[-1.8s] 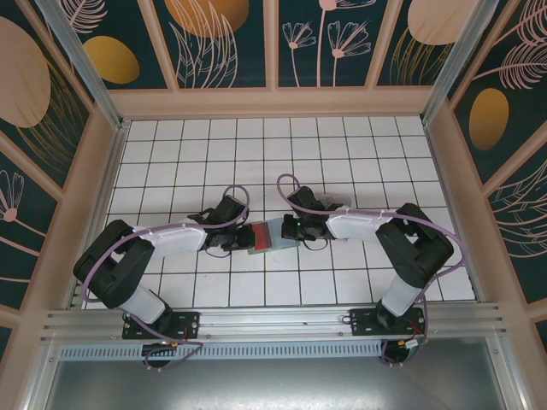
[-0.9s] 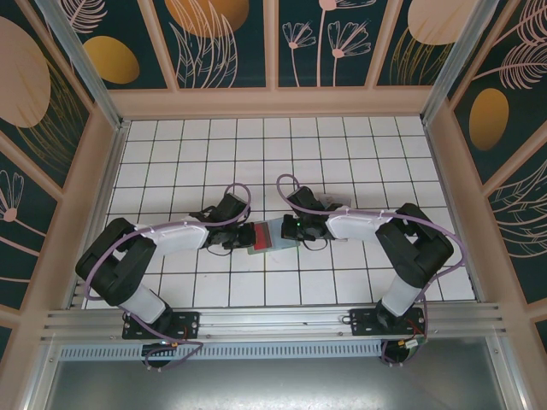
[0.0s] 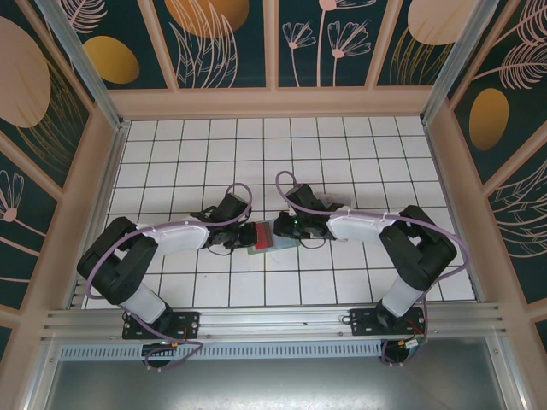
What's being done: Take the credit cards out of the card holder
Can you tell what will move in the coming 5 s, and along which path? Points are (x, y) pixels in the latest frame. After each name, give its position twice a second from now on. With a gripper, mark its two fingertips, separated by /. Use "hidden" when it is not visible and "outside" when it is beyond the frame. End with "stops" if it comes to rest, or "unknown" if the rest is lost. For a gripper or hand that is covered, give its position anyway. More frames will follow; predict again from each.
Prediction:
red credit card: (262, 235) (262, 235) (262, 235) (263, 235) (264, 235) (265, 235) (267, 234) (270, 233) (272, 231) (283, 223) (300, 211)
robot's left gripper: (253, 233)/(254, 233) (253, 233)/(254, 233) (253, 233)/(254, 233) (253, 233)/(254, 233) (253, 234)/(254, 234) (253, 234)/(254, 234) (253, 234)/(254, 234) (253, 234)/(254, 234) (253, 234)/(254, 234) (253, 234)/(254, 234) (245, 225)/(261, 223)
robot's right gripper: (277, 225)/(280, 226) (271, 229)/(274, 230) (271, 232)/(273, 233) (273, 233)/(273, 233) (274, 232)/(274, 232) (274, 232)/(275, 232) (278, 232)/(278, 232) (277, 231)/(280, 232) (279, 231)/(279, 231) (295, 219)/(295, 219) (308, 201)/(308, 201)

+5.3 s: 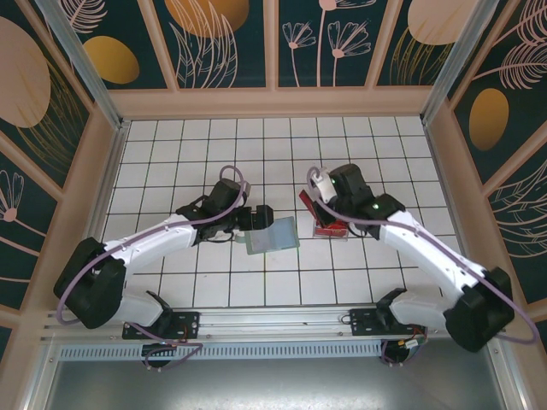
red credit card: (309, 204) (325, 227) hidden hidden (329, 228) hidden hidden hidden hidden hidden hidden
robot's left gripper: (241, 212)/(268, 210) (239, 209)/(266, 207) (236, 209)/(264, 207) (233, 211)/(261, 209) (231, 214)/(259, 212) (232, 221)/(253, 217) (242, 228)/(253, 225) (245, 230)/(255, 228) (246, 232)/(256, 230) (248, 235)/(257, 233) (251, 235)/(262, 233)
robot's right gripper: (318, 200)/(318, 200) (335, 216)/(335, 216) (337, 222)/(337, 221) (335, 221)/(336, 221) (336, 218)/(343, 208) (310, 193)/(313, 191) (293, 222)/(293, 222) (299, 229)/(299, 229) stops

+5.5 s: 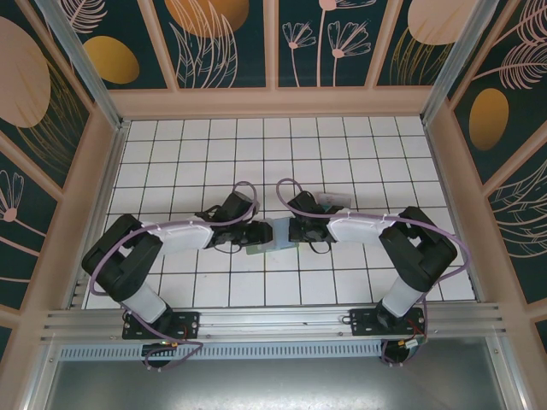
robot's left gripper: (259, 232)/(270, 230) (271, 223)/(281, 222) (254, 220)/(258, 220) (246, 230)/(247, 230) (247, 233)/(248, 233) stops
robot's right gripper: (298, 229)/(298, 229) (298, 229)/(299, 229) (294, 226)/(294, 226) (274, 223)/(274, 223) (267, 229)/(270, 230) (266, 233)/(270, 234) (267, 233)/(270, 234) (270, 233)/(270, 233) (276, 229)/(276, 229) (270, 226)/(273, 227) (268, 229)/(271, 230)

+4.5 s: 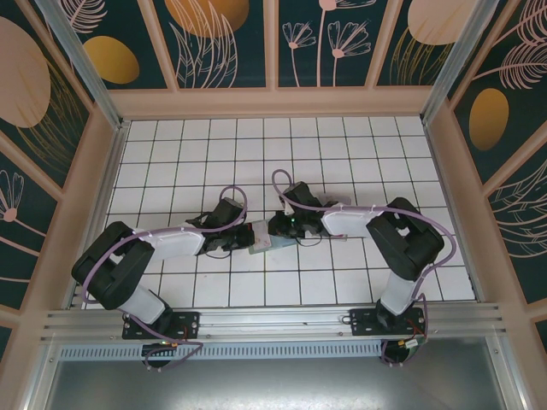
pale pink patterned credit card: (260, 235) (260, 235) (260, 235) (265, 234) (273, 225) (283, 215) (292, 204) hidden hidden hidden hidden
robot's left gripper: (250, 233)/(251, 233) (250, 233)/(251, 233) (250, 233)/(251, 233) (248, 233)/(249, 233) (248, 233)/(249, 233) (248, 233)/(248, 233) (242, 228)/(250, 228) (235, 202)/(262, 199) (233, 199)/(261, 196) (231, 201)/(258, 198) (227, 203)/(254, 200)
robot's right gripper: (270, 226)/(273, 227) (268, 229)/(271, 230) (270, 230)/(270, 230) (276, 229)/(276, 229) (272, 229)/(272, 229) (281, 222)/(281, 222) (299, 199)/(299, 199) (325, 196)/(325, 196) (338, 210)/(338, 210) (339, 198)/(339, 198) (337, 200)/(337, 200)

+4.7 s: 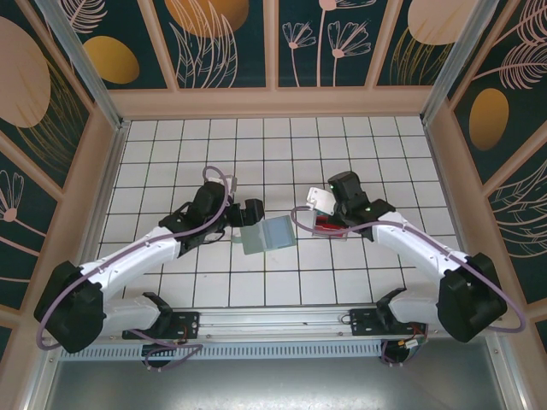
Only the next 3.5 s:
robot's left gripper: (230, 202)/(257, 199) (225, 207)/(252, 204) (222, 211)/(248, 207) (218, 211)/(245, 205) (196, 206)/(225, 197) (141, 193)/(171, 177) (127, 202)/(154, 186) (134, 197)/(164, 185)
robot's right gripper: (337, 198)/(337, 198) (341, 200)/(341, 199) (342, 190)/(347, 183) (336, 175)/(346, 170) (335, 174)/(362, 177) (389, 179)/(415, 197) (391, 178)/(416, 195) (379, 183)/(406, 194)

